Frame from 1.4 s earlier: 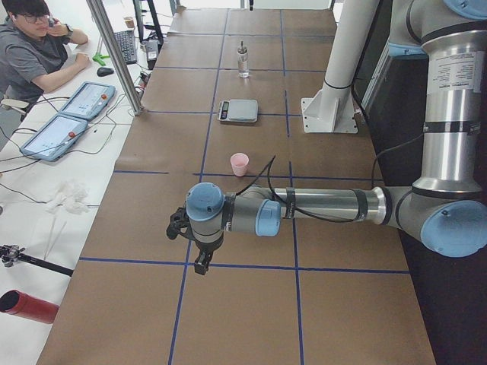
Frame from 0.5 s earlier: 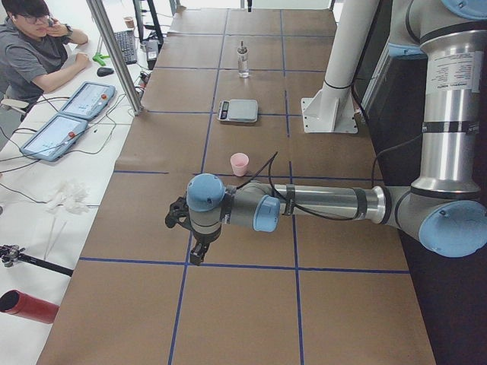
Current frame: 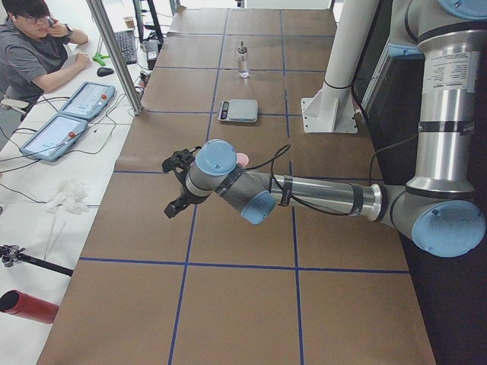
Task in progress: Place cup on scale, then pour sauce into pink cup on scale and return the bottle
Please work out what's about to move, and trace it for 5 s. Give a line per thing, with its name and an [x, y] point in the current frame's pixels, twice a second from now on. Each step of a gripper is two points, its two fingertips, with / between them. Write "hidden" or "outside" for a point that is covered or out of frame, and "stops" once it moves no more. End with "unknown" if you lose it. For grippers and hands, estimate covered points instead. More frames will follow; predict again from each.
pink cup: [240, 164] [240, 164] [240, 164] [240, 164] [240, 164] [240, 164] [239, 155] [237, 143] [236, 131] [236, 119] [235, 108]
robot's left gripper: [174, 215]/[196, 199] [173, 190]/[193, 174] [199, 165]/[211, 147] [215, 162]/[221, 145] [231, 167]/[234, 155] [236, 170]/[238, 159] [238, 169]/[239, 166] [238, 163]/[239, 162] [234, 134]/[234, 134] [237, 108]/[237, 107] [236, 102]/[236, 102]

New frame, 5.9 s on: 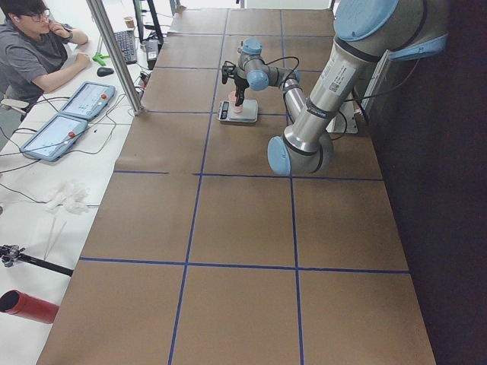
robot's left gripper: [237, 106]/[237, 98] [232, 110]/[236, 97] [194, 144]/[206, 131] [156, 209]/[174, 191] [163, 258]/[180, 234] [193, 264]/[205, 238] [195, 261]/[207, 235] [194, 259]/[206, 233] stops
robot's right gripper: [236, 9]/[233, 3] [237, 8]/[233, 4] [236, 11]/[234, 8] [240, 27]/[239, 24] [252, 45]/[251, 40] [260, 60]/[259, 53] [255, 73]/[254, 65] [251, 75]/[250, 66] [246, 73]/[245, 64] [242, 72]/[242, 63] [241, 72]/[241, 63]

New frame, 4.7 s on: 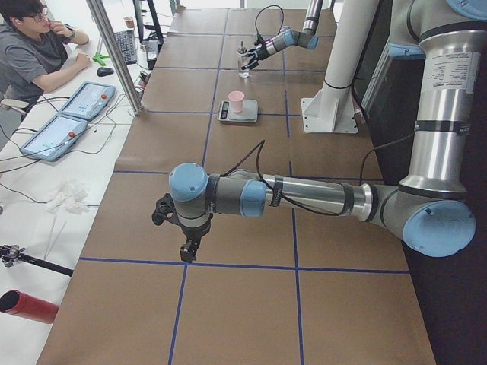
clear glass sauce bottle: [243, 62] [241, 60] [239, 58] [237, 56] [233, 59] [229, 62] [228, 62] [227, 64] stops
robot's left gripper: [193, 257]/[206, 232] [193, 257]/[206, 232] [193, 257]/[206, 232] [194, 258]/[207, 233] [200, 260]/[211, 234] [204, 259]/[215, 233] stops
robot's right gripper: [241, 72]/[241, 63] [240, 71]/[240, 64] [238, 67]/[237, 61] [235, 65]/[233, 57] [230, 67]/[228, 58] [226, 72]/[224, 61] stops

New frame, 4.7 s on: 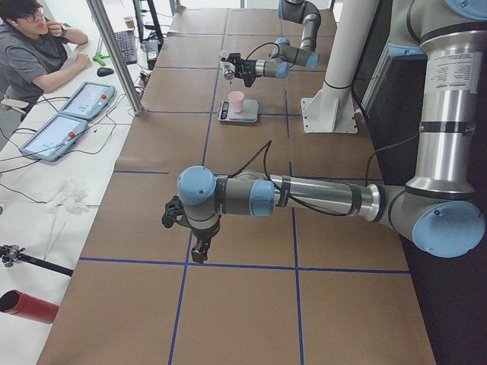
clear glass sauce bottle: [227, 66] [227, 66] [227, 66] [228, 67] [229, 68] [231, 69] [234, 67] [238, 65] [240, 64] [241, 62] [243, 60]
robot's right gripper: [224, 72]/[221, 63] [224, 72]/[221, 63] [224, 72]/[221, 63] [224, 72]/[221, 63] [224, 73]/[222, 63] [226, 79]/[224, 66] [228, 76]/[227, 67] [234, 75]/[233, 69] [237, 70]/[236, 63] stops

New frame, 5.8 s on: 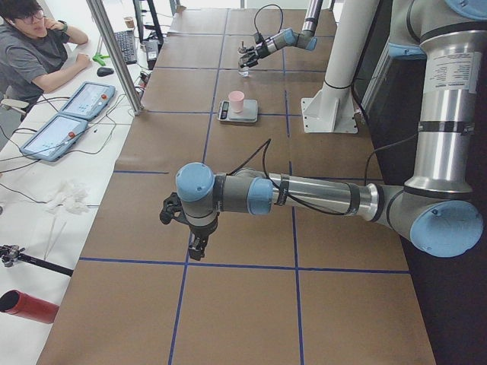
robot's right gripper: [240, 70]/[239, 64] [241, 71]/[240, 62] [241, 70]/[240, 61] [245, 67]/[244, 60] [250, 67]/[248, 60] [253, 67]/[250, 60] [255, 62]/[252, 53] [248, 50]/[244, 41] [243, 32]/[241, 25] [238, 12]/[237, 6] [244, 8]/[243, 2]

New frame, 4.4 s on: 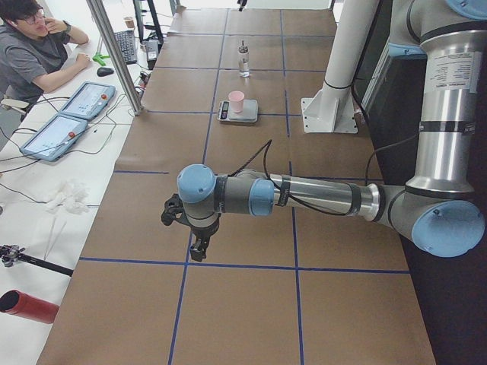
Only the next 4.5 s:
robot's left gripper: [203, 256]/[215, 230] [204, 256]/[215, 230] [204, 258]/[215, 232] [204, 259]/[215, 233] [205, 261]/[216, 234] stops
robot's right gripper: [239, 17]/[237, 10] [241, 6]/outside [249, 12]/[250, 6] [246, 16]/[245, 11] stops

